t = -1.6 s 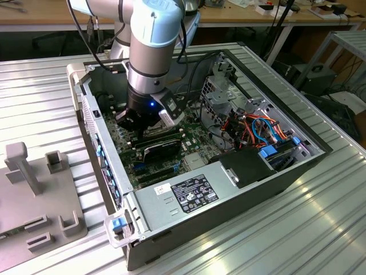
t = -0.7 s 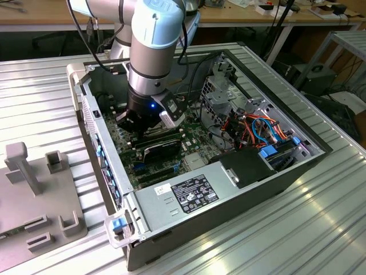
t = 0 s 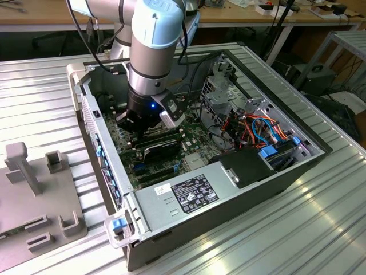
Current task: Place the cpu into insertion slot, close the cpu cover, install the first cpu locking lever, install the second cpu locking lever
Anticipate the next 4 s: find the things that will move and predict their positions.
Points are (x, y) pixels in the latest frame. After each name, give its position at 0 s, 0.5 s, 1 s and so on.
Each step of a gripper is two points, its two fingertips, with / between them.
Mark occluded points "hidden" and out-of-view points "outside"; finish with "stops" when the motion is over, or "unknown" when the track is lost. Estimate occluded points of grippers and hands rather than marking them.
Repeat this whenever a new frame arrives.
gripper: (140, 137)/(140, 137) (140, 137)/(140, 137) (141, 137)/(140, 137) (141, 135)/(140, 135) (141, 131)/(141, 131) (141, 128)/(141, 128) (141, 126)/(141, 126) (141, 126)/(141, 126) (145, 125)/(145, 125)

